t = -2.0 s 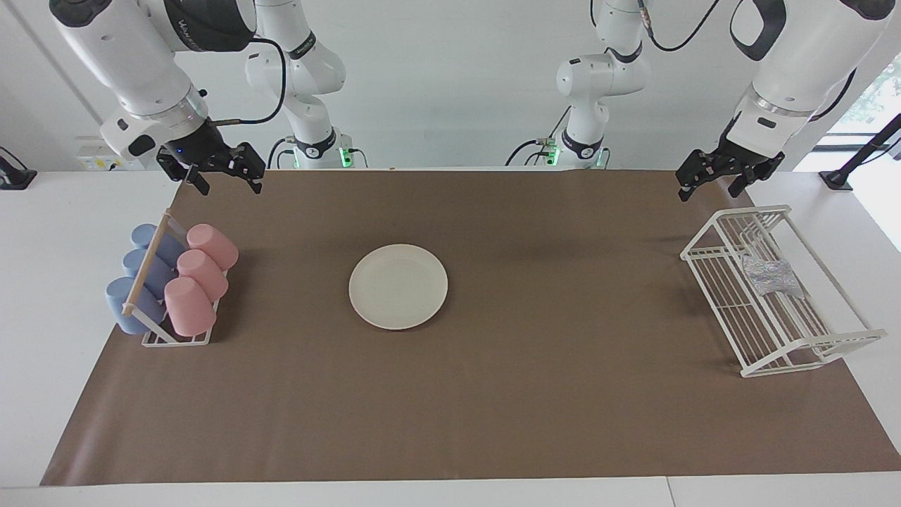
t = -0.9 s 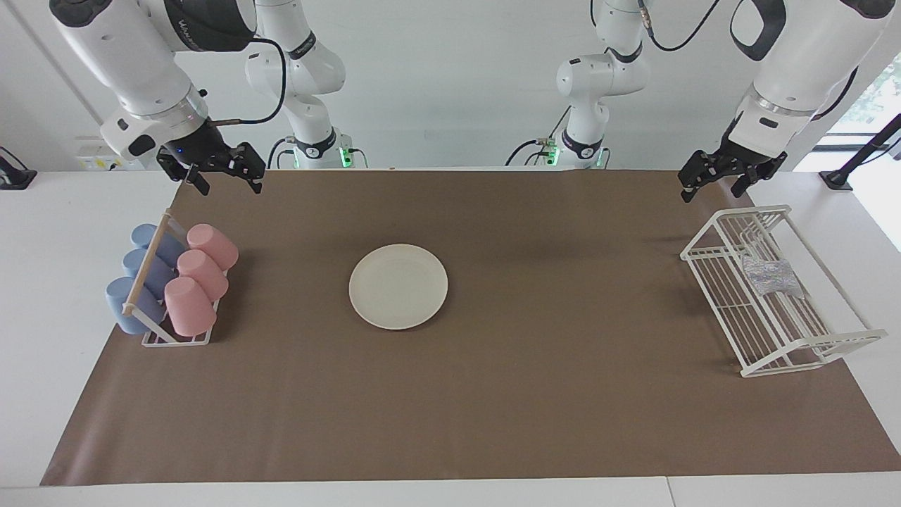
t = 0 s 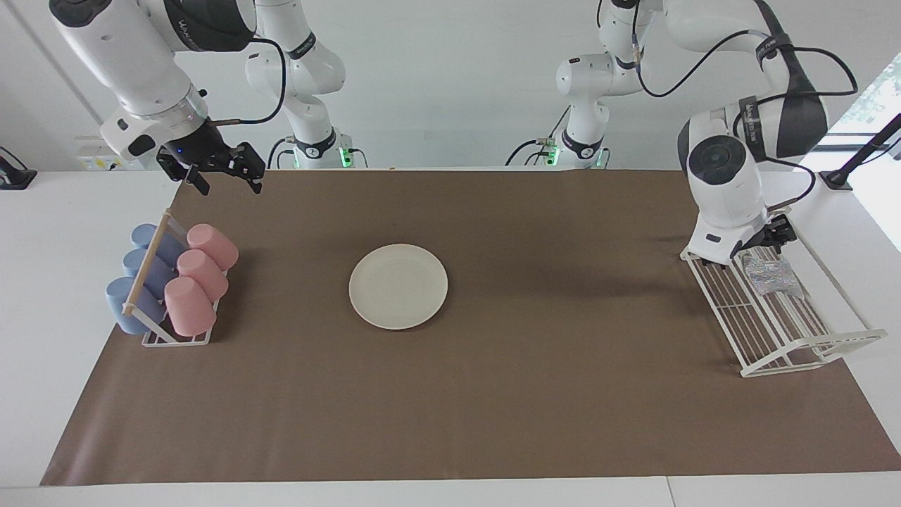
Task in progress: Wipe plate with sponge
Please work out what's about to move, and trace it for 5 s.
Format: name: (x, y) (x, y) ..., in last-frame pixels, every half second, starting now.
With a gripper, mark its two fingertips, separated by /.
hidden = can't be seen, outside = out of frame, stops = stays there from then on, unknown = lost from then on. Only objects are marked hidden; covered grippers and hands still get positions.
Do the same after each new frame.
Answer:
silver mesh sponge: (770, 276) (770, 276) (770, 276) (775, 278) (779, 275) (745, 266) (667, 252) (609, 234) (573, 221) (549, 209) (540, 205)
robot's left gripper: (726, 264)/(776, 249) (729, 287)/(777, 272) (733, 289)/(779, 275) (751, 284)/(767, 279) (764, 281)/(766, 280) (729, 262)/(731, 261) (674, 252)/(675, 252) (624, 229)/(625, 230) (589, 215)/(589, 216) (571, 206)/(570, 207) (560, 199)/(560, 199)
robot's right gripper: (209, 192)/(258, 191) (227, 189)/(273, 196) (288, 188)/(322, 208) (364, 177)/(384, 204) (425, 173)/(443, 202) (484, 187)/(497, 220) (513, 184)/(526, 217) (517, 178)/(530, 210) (518, 177)/(531, 210) (520, 191)/(532, 223) (524, 194)/(536, 226)

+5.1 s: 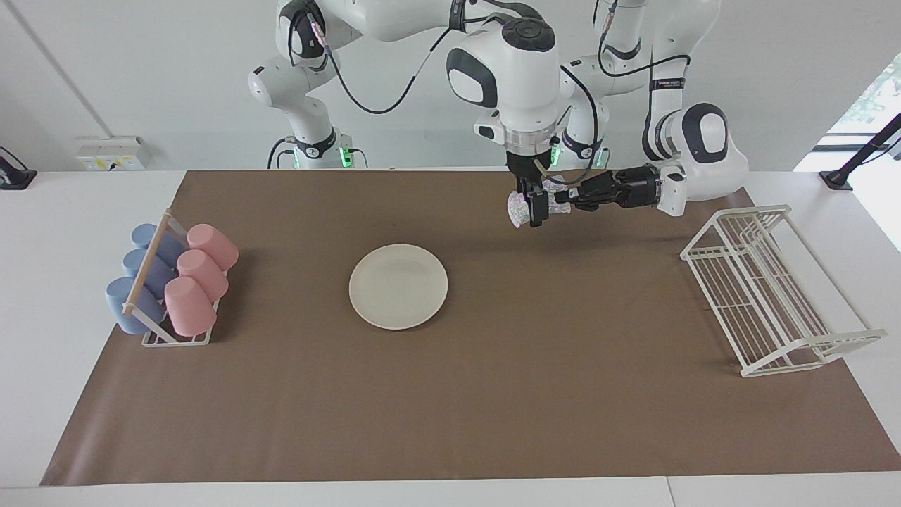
silver mesh sponge: (539, 204) (538, 204) (535, 203) (518, 213) (455, 260) (420, 264) (399, 271) (380, 279) (378, 282) (418, 279) (417, 281)
robot's left gripper: (559, 198)/(558, 199) (558, 198)/(557, 199) (556, 197)/(556, 198) (560, 191)/(554, 202) (601, 187)/(599, 207) (618, 183)/(630, 198) stops
robot's right gripper: (524, 194)/(536, 226) (527, 200)/(535, 220) (529, 207)/(531, 211) (520, 208)/(522, 212) (444, 274)/(446, 277) (412, 266)/(414, 270) (400, 274)/(402, 277) (367, 289)/(370, 292) (380, 289)/(382, 291) (415, 286)/(417, 288) (407, 291)/(409, 293)

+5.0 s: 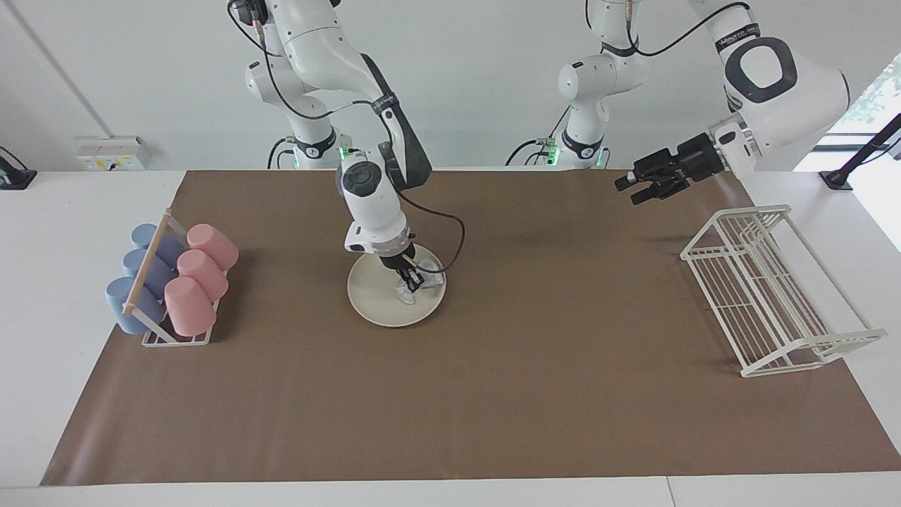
silver mesh sponge: (418, 280) (379, 298) (406, 286) (430, 274) (436, 265) (440, 234) (466, 207) (475, 199) stops
robot's left gripper: (619, 187)/(633, 200) (619, 187)/(634, 200) (619, 187)/(633, 200) (619, 187)/(633, 200) (617, 187)/(632, 200) (607, 183)/(618, 202) (562, 185)/(568, 210) (520, 189)/(529, 216) (503, 189)/(513, 213) (499, 199)/(501, 205) (498, 201)/(498, 201)
robot's right gripper: (408, 290)/(410, 293) (372, 305)/(374, 308) (402, 293)/(404, 296) (425, 282)/(427, 284) (427, 275)/(429, 278) (433, 239)/(435, 242) (468, 203)/(470, 207) stops

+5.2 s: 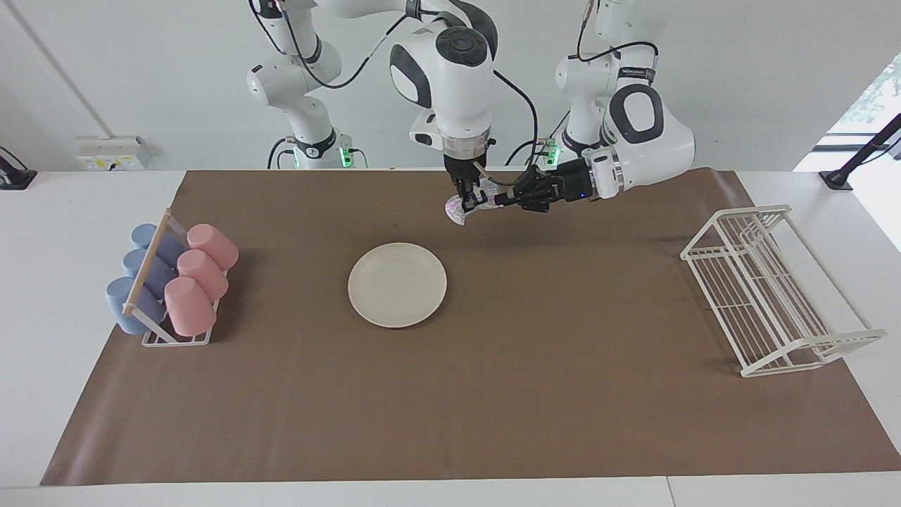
silver mesh sponge: (473, 200) (470, 201) (485, 207) (517, 219) (565, 230) (610, 235) (661, 216) (708, 209) (764, 238) (777, 265) (773, 269)
robot's left gripper: (498, 201)/(498, 201) (498, 200)/(498, 201) (506, 203)/(506, 204) (539, 218)/(539, 218) (580, 231)/(580, 231) (623, 228)/(625, 228) (659, 208)/(660, 207) (710, 206)/(711, 205) (752, 234)/(753, 233) (768, 267)/(769, 266) (758, 272)/(759, 271)
robot's right gripper: (466, 208)/(468, 211) (452, 202)/(468, 225) (386, 211)/(420, 234) (294, 211)/(339, 218) (258, 215)/(305, 216) (236, 213)/(285, 213) (203, 212)/(253, 212) (212, 203)/(262, 202) (215, 192)/(264, 192) (224, 202)/(274, 199) (233, 202)/(283, 197)

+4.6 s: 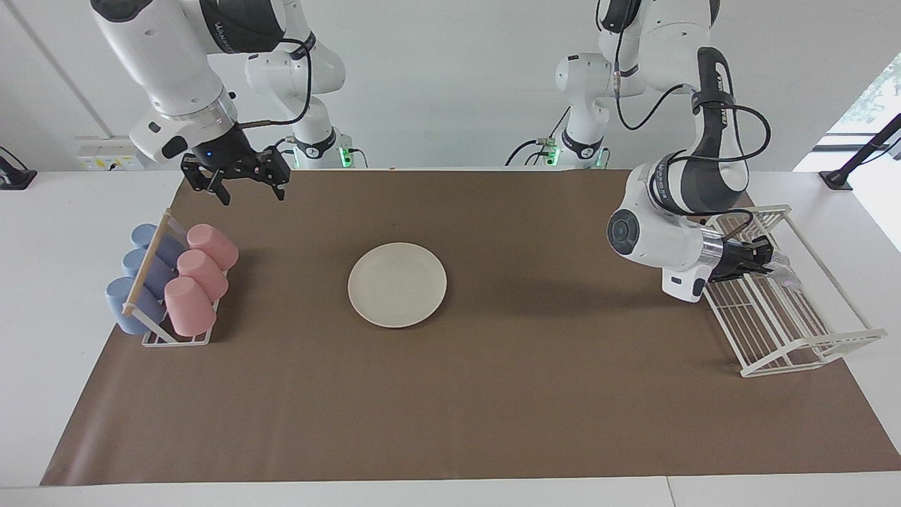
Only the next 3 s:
robot's left gripper: (768, 268)/(769, 267) (755, 273)/(756, 273) (732, 285)/(767, 268) (721, 285)/(765, 261) (706, 266)/(749, 243) (688, 197)/(728, 184) (665, 194)/(705, 186)
robot's right gripper: (229, 202)/(279, 198) (232, 201)/(282, 197) (224, 202)/(275, 198) (205, 202)/(255, 200) (192, 203)/(242, 202) stops

